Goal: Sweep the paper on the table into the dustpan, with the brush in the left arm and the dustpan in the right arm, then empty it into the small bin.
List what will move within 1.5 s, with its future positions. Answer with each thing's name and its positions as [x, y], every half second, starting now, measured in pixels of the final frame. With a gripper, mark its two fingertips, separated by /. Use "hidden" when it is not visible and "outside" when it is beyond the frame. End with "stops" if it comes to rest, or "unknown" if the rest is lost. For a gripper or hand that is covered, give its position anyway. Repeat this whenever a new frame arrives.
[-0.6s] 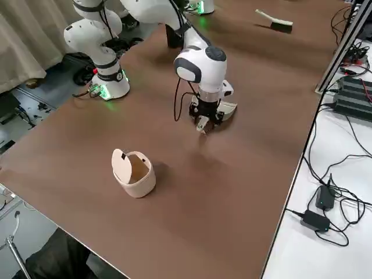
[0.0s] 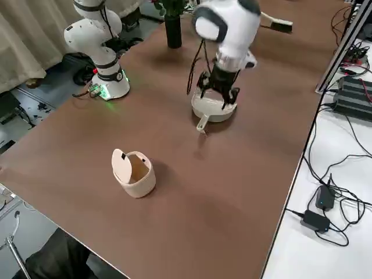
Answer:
robot's right gripper: [222, 107]/[203, 96] [230, 96]/[212, 83] [232, 85]/[221, 70] [229, 58]/[233, 45]

